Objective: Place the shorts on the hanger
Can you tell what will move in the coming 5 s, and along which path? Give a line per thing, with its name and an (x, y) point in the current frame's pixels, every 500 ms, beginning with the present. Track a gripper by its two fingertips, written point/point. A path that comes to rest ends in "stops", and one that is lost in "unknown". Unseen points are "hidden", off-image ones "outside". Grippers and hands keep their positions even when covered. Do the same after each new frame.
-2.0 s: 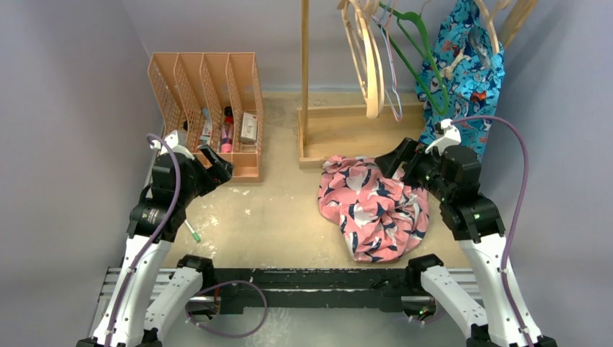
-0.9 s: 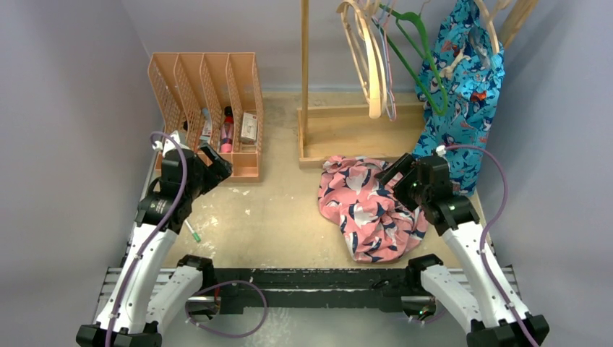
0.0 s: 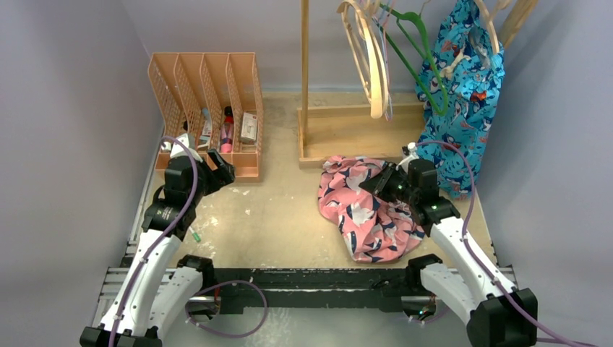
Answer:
pink patterned shorts: (374, 206) (374, 206) (373, 207) (373, 207) (372, 207) (371, 208) (361, 212) (328, 225) (318, 227) stops
wooden hangers: (367, 54) (365, 54) (366, 54) (365, 54) (366, 54) (365, 54) (364, 54) (358, 54) (349, 52) stops
robot's left gripper: (210, 177)/(232, 167) (210, 177)/(232, 167) (210, 177)/(232, 167) (210, 177)/(232, 167) (210, 177)/(232, 167) (209, 176)/(232, 167) (214, 177)/(235, 168) (222, 176)/(242, 167) (233, 176)/(251, 170) (252, 179)/(266, 177) (264, 188)/(279, 187)
robot's right gripper: (360, 185)/(362, 186) (381, 178)/(389, 185) (377, 190)/(387, 197) (379, 187)/(394, 198) (381, 185)/(396, 197) (368, 186)/(371, 188) (342, 189)/(342, 189) (287, 174)/(288, 174) (291, 180)/(300, 180) (317, 197)/(327, 197) (326, 202)/(337, 203)

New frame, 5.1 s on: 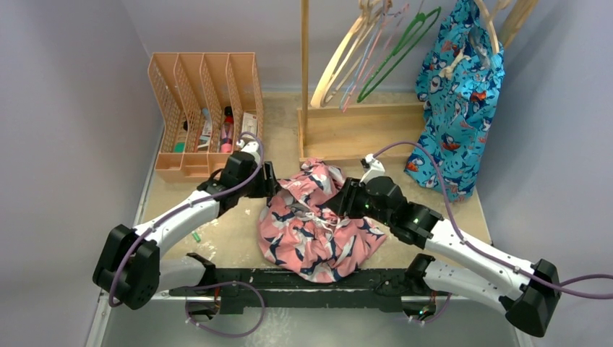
pink patterned shorts: (317, 225) (316, 225) (313, 223) (314, 213) (319, 208) (320, 216) stops
wooden hangers: (347, 51) (350, 52) (351, 52) (355, 53) (359, 54) (362, 54) (365, 54) (366, 54) (369, 54) stops
robot's left gripper: (264, 187)/(279, 187) (266, 177)/(268, 177) (262, 174)/(263, 174) (257, 148)/(258, 148) (264, 166)/(265, 166) (265, 176)/(266, 176) (267, 183)/(268, 183) stops
robot's right gripper: (326, 203)/(337, 204) (313, 219)/(326, 214) (313, 219)/(319, 216) (338, 161)/(339, 161) (341, 177)/(344, 177) (337, 175)/(348, 173) (358, 132)/(372, 129) (398, 89)/(417, 88) (427, 64)/(448, 63) (424, 67)/(444, 65) (420, 74)/(430, 73)

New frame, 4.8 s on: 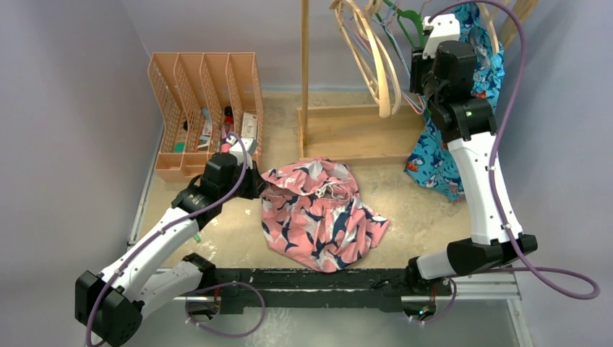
green hanger: (414, 53) (416, 53) (422, 49) (432, 49) (430, 77) (418, 133) (389, 172) (376, 185) (355, 175) (343, 164) (339, 185)
robot's left gripper: (266, 184)/(267, 184) (266, 184)/(267, 184) (265, 183)/(266, 184) (265, 183)/(266, 183) (265, 182)/(266, 183) (263, 182)/(264, 182) (262, 181)/(263, 181) (261, 180)/(262, 180) (260, 179)/(261, 179) (258, 178)/(260, 178) (259, 172)/(260, 172)
robot's right gripper: (419, 71)/(434, 69) (421, 73)/(427, 72) (426, 69)/(426, 69) (437, 63)/(437, 63) (443, 90)/(443, 90) (426, 148)/(426, 148) (396, 193)/(397, 193) (389, 198)/(389, 198) (366, 198)/(366, 198) (362, 174)/(362, 174) (367, 196)/(367, 196)

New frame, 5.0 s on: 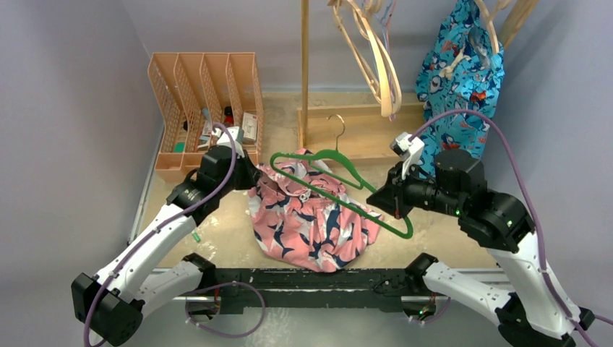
pink patterned shorts: (312, 214) (311, 214) (307, 207) (274, 177) (275, 153) (269, 176) (261, 199) (259, 200) (254, 206) (247, 209) (242, 212)
green hanger: (339, 185) (330, 192) (325, 176) (324, 157) (328, 152) (313, 167) (299, 183) (293, 181) (294, 183) (291, 180) (288, 176)
robot's left gripper: (259, 172)/(260, 172) (260, 172)/(261, 172) (270, 155)/(271, 155) (277, 136)/(278, 136) (246, 131)/(257, 136) (220, 127)/(236, 143) (236, 130)/(247, 154) (233, 144)/(243, 173) (235, 150)/(242, 176) (249, 164)/(250, 174) (253, 168)/(254, 176)
robot's right gripper: (367, 197)/(367, 197) (358, 202)/(358, 202) (349, 184)/(349, 184) (340, 173)/(340, 173) (351, 171)/(351, 171) (341, 183)/(341, 183) (330, 195)/(330, 195) (327, 190)/(327, 190) (329, 191)/(329, 191) (324, 187)/(324, 187) (320, 180)/(320, 180)

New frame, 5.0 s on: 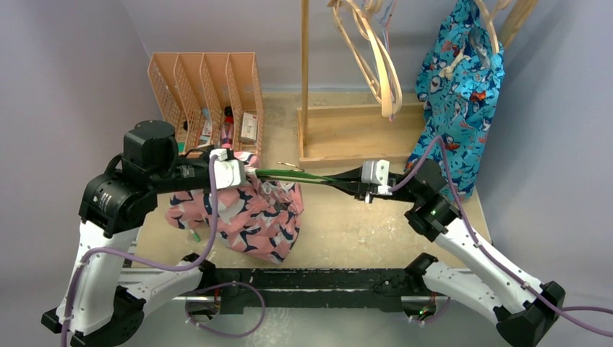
pink patterned shorts: (242, 212) (241, 214) (244, 212) (252, 206) (260, 199) (261, 200) (262, 201) (266, 204) (280, 205) (287, 207) (282, 213)
green hanger: (288, 176) (285, 176) (286, 160) (292, 143) (297, 134) (299, 136) (297, 140) (295, 152) (295, 168) (297, 172) (293, 180)
robot's left gripper: (253, 168)/(254, 176) (263, 172)/(263, 176) (259, 167)/(260, 170) (252, 150)/(253, 153) (257, 150)/(259, 153) (259, 151)/(261, 154) (259, 154)/(260, 157) (255, 166)/(257, 169) (260, 182)/(261, 185) (264, 184)/(265, 187) (268, 191)/(269, 194)
robot's right gripper: (320, 180)/(320, 180) (315, 178)/(315, 178) (335, 175)/(343, 155) (350, 162)/(358, 160) (326, 172)/(335, 181) (309, 177)/(317, 186) (317, 183)/(317, 183) (339, 169)/(339, 169) (371, 150)/(371, 150) (369, 149)/(369, 149) (328, 172)/(328, 172)

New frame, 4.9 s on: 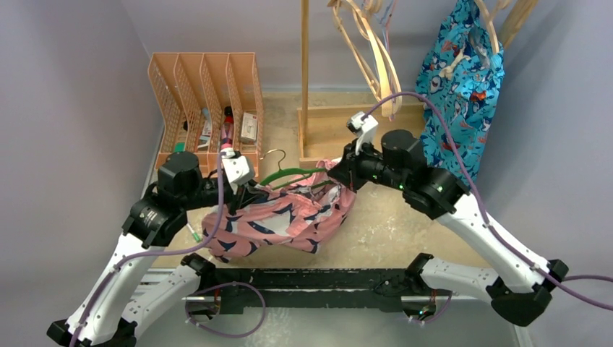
pink patterned shorts: (282, 214) (287, 210) (291, 214) (292, 218) (292, 219) (287, 218) (289, 214) (304, 194) (322, 186) (324, 205) (318, 219)
green hanger: (293, 179) (296, 183) (298, 186) (300, 189) (301, 188) (302, 187) (302, 179) (316, 161) (330, 155) (338, 174) (345, 189)
robot's left gripper: (268, 190)/(269, 193) (272, 193)/(272, 195) (273, 194)/(274, 196) (276, 194)/(277, 197) (279, 194)/(279, 197) (269, 181)/(271, 186) (248, 160)/(250, 162) (241, 150)/(254, 165) (252, 143)/(265, 157) (232, 157)/(245, 172) (232, 166)/(233, 167)
robot's right gripper: (329, 171)/(329, 171) (333, 152)/(333, 152) (324, 168)/(329, 164) (306, 176)/(313, 163) (294, 181)/(297, 169) (299, 176)/(299, 176) (308, 175)/(308, 175) (320, 152)/(321, 152) (341, 139)/(341, 139) (359, 167)/(359, 167) (359, 179)/(359, 179)

